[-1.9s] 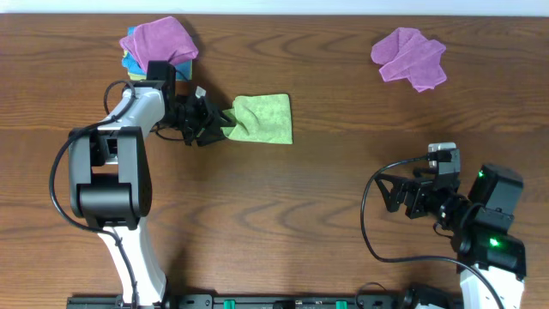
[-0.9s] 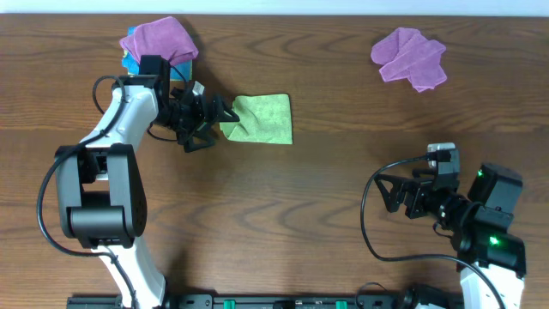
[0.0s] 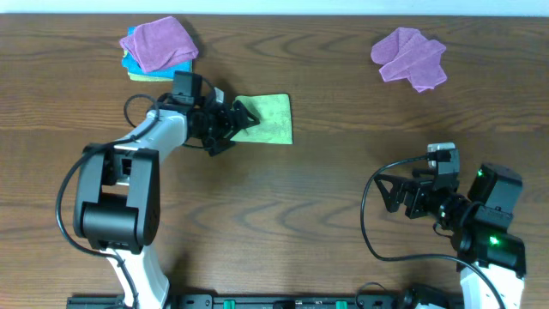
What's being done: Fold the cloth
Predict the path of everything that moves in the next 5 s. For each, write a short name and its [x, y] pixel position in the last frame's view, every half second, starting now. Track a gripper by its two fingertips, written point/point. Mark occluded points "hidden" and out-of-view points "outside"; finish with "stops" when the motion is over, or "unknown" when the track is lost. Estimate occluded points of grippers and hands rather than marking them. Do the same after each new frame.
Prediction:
folded green cloth: [259, 118] [267, 114] [272, 110] [260, 85] [227, 46] [194, 32] [172, 29] [167, 39] [166, 44] stops
robot's left gripper: [235, 142]/[259, 122] [245, 131]/[262, 121] [254, 118]/[254, 118] [254, 88]/[254, 88] [215, 35]/[216, 34] [169, 17]/[169, 16] [157, 27]/[158, 26] [139, 49]/[147, 44] [122, 56]/[149, 39] [112, 29]/[125, 21] [144, 21]/[145, 20]

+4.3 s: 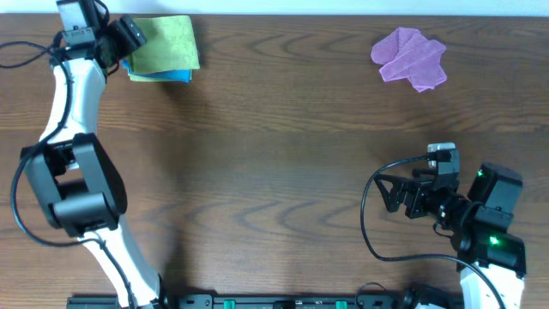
robot's left gripper: [111, 47]/[139, 29] [134, 19]/[135, 19] [148, 36]/[149, 36] [143, 43]/[145, 41] [133, 28]/[154, 17] [140, 27]/[174, 13] [148, 28]/[185, 14] [146, 55]/[188, 46] [160, 75]/[204, 72] [143, 136]/[189, 133] [135, 193]/[178, 187]

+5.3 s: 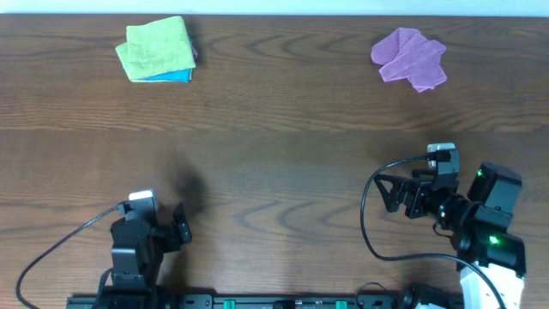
robot's right gripper: [377, 176]/[411, 172] [377, 176]/[411, 172] [377, 176]/[411, 172] [377, 176]/[411, 172] [375, 191]/[415, 183] [364, 214]/[404, 199] [370, 216]/[412, 206] [377, 213]/[421, 209] stops

